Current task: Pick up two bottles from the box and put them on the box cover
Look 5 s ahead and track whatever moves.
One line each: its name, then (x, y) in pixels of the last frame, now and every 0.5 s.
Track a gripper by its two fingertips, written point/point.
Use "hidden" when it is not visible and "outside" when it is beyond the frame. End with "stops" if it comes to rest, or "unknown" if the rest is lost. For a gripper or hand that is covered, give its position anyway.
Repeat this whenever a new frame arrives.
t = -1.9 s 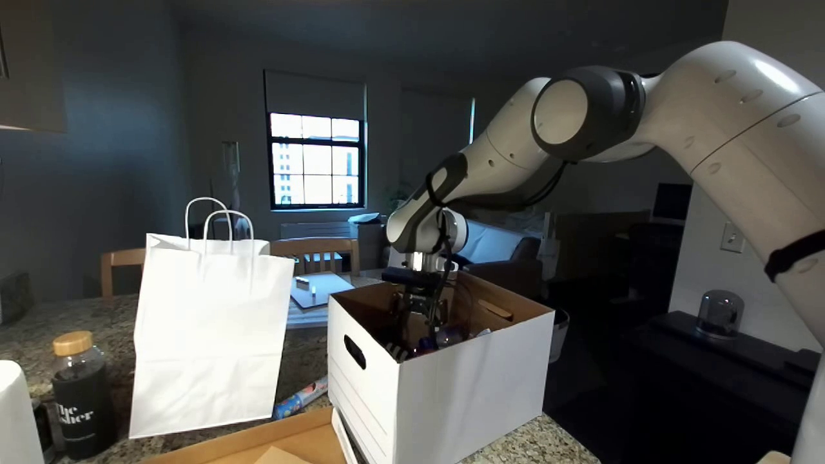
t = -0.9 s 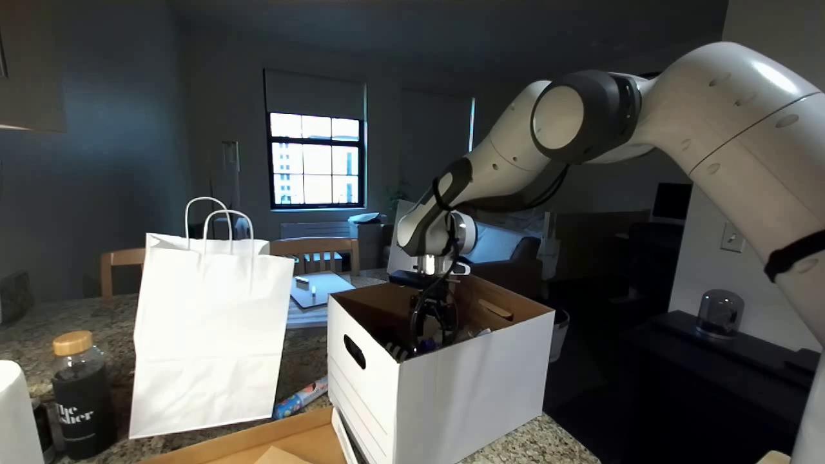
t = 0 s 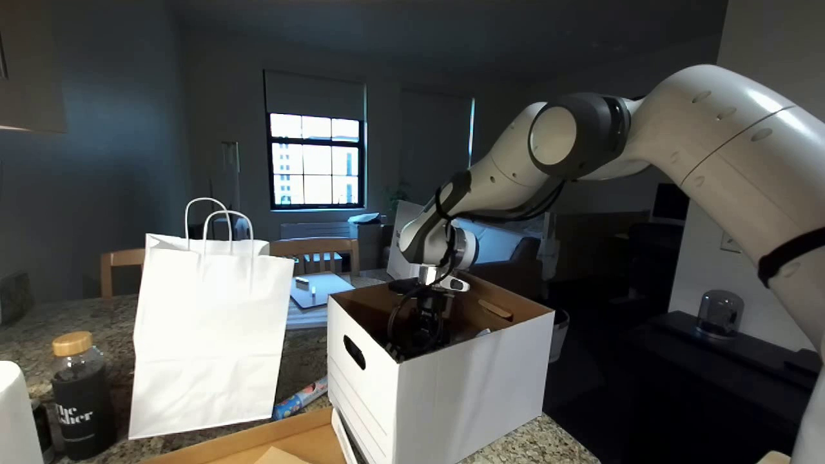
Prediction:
gripper: (434, 361)/(415, 351) (423, 362)/(409, 355) (419, 358)/(414, 356) (415, 353)/(412, 351) (422, 355)/(409, 349) (431, 352)/(410, 344) (426, 353)/(413, 348) (421, 352)/(417, 350) (420, 352)/(417, 350) (427, 351)/(413, 345) (431, 351)/(414, 344)

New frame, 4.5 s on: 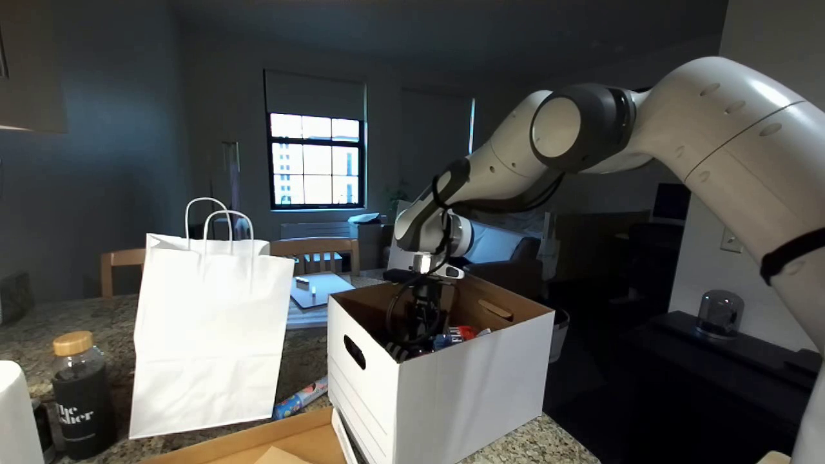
clear plastic bottle with blue cap: (447, 340) (447, 340) (446, 338) (445, 336) (443, 334) (433, 324) (423, 314) (411, 306) (389, 300) (365, 296) (339, 285)
gripper: (428, 351)/(413, 345) (430, 351)/(414, 344) (426, 351)/(418, 348) (426, 351)/(418, 348) (421, 344)/(412, 341) (412, 333)/(402, 329) (399, 333)/(387, 329) (405, 306)/(391, 304) (389, 289)/(375, 288) (354, 280)/(340, 279) (317, 285)/(303, 284)

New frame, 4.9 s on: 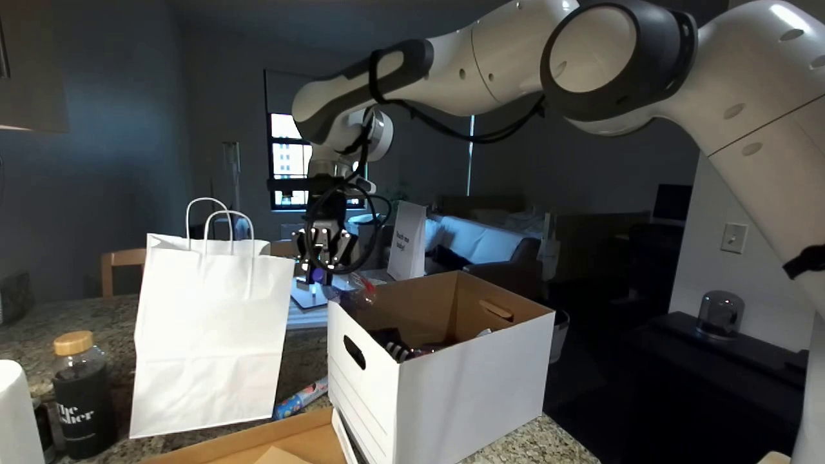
clear plastic bottle with blue cap: (346, 289) (321, 273) (311, 313) (305, 381) (288, 456) (239, 463) (194, 463) (177, 463) stops
gripper: (326, 286)/(312, 284) (295, 269)/(280, 268) (283, 293)/(265, 294) (284, 377)/(259, 383) outside outside (265, 437)/(196, 451) (274, 384)/(203, 398) (300, 329)/(242, 330) (359, 304)/(308, 305) (382, 299)/(335, 300)

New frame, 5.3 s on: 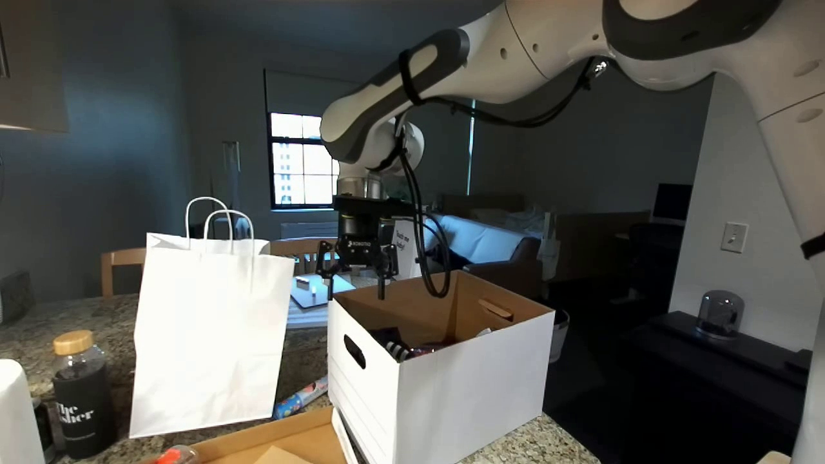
gripper: (380, 300)/(333, 301) (381, 309)/(337, 312) (383, 310)/(343, 315) (417, 278)/(379, 282) (442, 290)/(403, 297) (441, 295)/(403, 302) (432, 302)/(396, 307) (431, 307)/(394, 312) (431, 320)/(395, 322) (437, 322)/(400, 324) (433, 318)/(395, 319)

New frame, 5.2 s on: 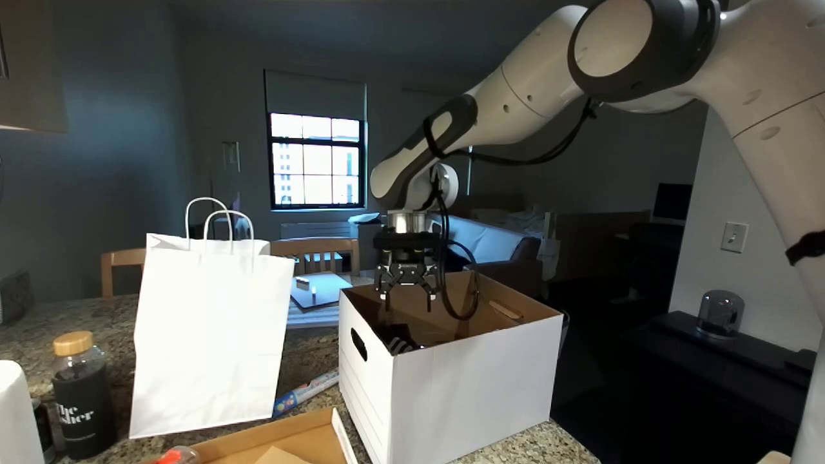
gripper: (427, 311)/(390, 311) (412, 305)/(373, 305) (392, 309)/(352, 306) (394, 310)/(354, 307) (406, 308)/(367, 306) (426, 303)/(387, 305) (444, 300)/(402, 304) (443, 310)/(401, 312) (435, 322)/(394, 320) stops

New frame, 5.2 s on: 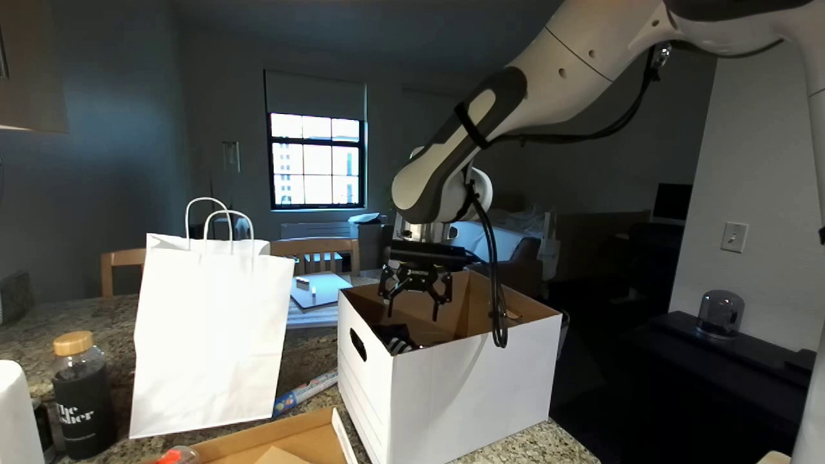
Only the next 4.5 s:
gripper: (432, 320)/(392, 316) (428, 322)/(387, 318) (425, 324)/(384, 320) (423, 328)/(381, 323) (428, 331)/(386, 327) (440, 348)/(397, 344) (445, 364)/(401, 359) (440, 365)/(396, 358) (437, 370)/(393, 360) (439, 372)/(394, 362)

